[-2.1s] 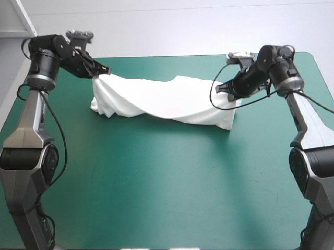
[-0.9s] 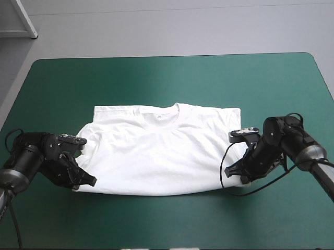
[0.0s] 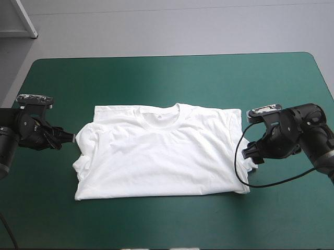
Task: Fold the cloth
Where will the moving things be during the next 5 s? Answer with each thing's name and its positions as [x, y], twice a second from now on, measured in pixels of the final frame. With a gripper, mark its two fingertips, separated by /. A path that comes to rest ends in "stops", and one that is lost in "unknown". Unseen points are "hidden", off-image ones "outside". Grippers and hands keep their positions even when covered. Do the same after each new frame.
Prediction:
left gripper: [59, 149]/[64, 136] [73, 144]/[80, 135] [78, 139]/[81, 137] [77, 130]/[80, 127] [88, 129]/[91, 127] [115, 139]/[117, 136] [118, 136]/[123, 134] [107, 127]/[116, 123] [100, 123]/[110, 119] stops
right gripper: [259, 164]/[251, 148] [259, 170]/[250, 154] [257, 167]/[249, 151] [257, 164]/[249, 149] [256, 162]/[248, 147] [254, 161]/[248, 144] [252, 159]/[247, 144] [250, 158]/[246, 144] [250, 156]/[248, 147] [248, 152]/[247, 148] [228, 156]/[226, 153]

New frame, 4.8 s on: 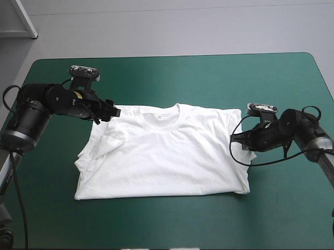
white t-shirt: [164, 153] [162, 153] [162, 153] [162, 153] [162, 153] [163, 152] [163, 152] [163, 152] [164, 147] [163, 131] [165, 123]
left gripper: [98, 124]/[109, 120] [98, 124]/[109, 120] [92, 132]/[101, 130] [82, 170]/[91, 167] [87, 201]/[93, 194] [88, 198]/[92, 195] [89, 196]/[91, 195] [89, 196]/[91, 194] [89, 185]/[91, 183] [91, 140]/[94, 139] [99, 114]/[101, 113]
right gripper: [245, 149]/[244, 146] [210, 163]/[208, 160] [215, 157]/[209, 142] [249, 178]/[240, 162] [252, 191]/[242, 176] [245, 191]/[235, 178] [238, 192]/[229, 181] [238, 194]/[231, 187] [239, 183]/[236, 181] [235, 141]/[233, 138] [234, 117]/[232, 115]

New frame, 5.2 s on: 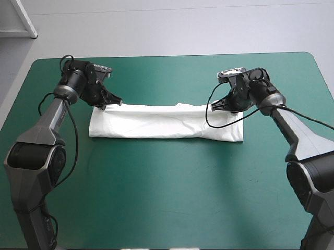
white t-shirt: [166, 122] [166, 121] [166, 121] [166, 121] [167, 121] [167, 121] [167, 121] [166, 118] [162, 111] [161, 108] [159, 107]
left gripper: [102, 109]/[104, 108] [98, 99]/[109, 100] [124, 110]/[132, 110] [151, 122]/[154, 121] [154, 127]/[157, 126] [158, 128]/[161, 127] [161, 128]/[163, 127] [161, 128]/[163, 127] [160, 128]/[163, 126] [160, 125]/[163, 124] [137, 118]/[139, 116]
right gripper: [234, 113]/[232, 111] [230, 104]/[216, 102] [239, 117]/[231, 109] [247, 130]/[246, 116] [240, 125]/[239, 112] [230, 123]/[230, 112] [223, 124]/[224, 116] [220, 116]/[220, 112] [209, 95]/[209, 92] [201, 86]/[201, 83] [199, 84]/[199, 81]

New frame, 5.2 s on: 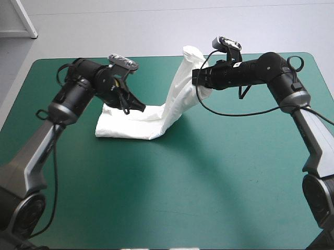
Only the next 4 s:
white t-shirt: [159, 107] [141, 109] [130, 114] [129, 117] [128, 119] [128, 119] [131, 118] [172, 110] [214, 102]
left gripper: [126, 115]/[129, 113] [68, 164]/[71, 162] [44, 198]/[47, 195] [45, 199]/[49, 197] stops
right gripper: [198, 83]/[198, 80] [151, 93]/[151, 90] [134, 102]/[133, 98] [166, 96]/[160, 91] [170, 109]/[165, 101] [159, 125]/[157, 116] [162, 123]/[161, 119] [203, 109]/[201, 106] [243, 95]/[241, 93]

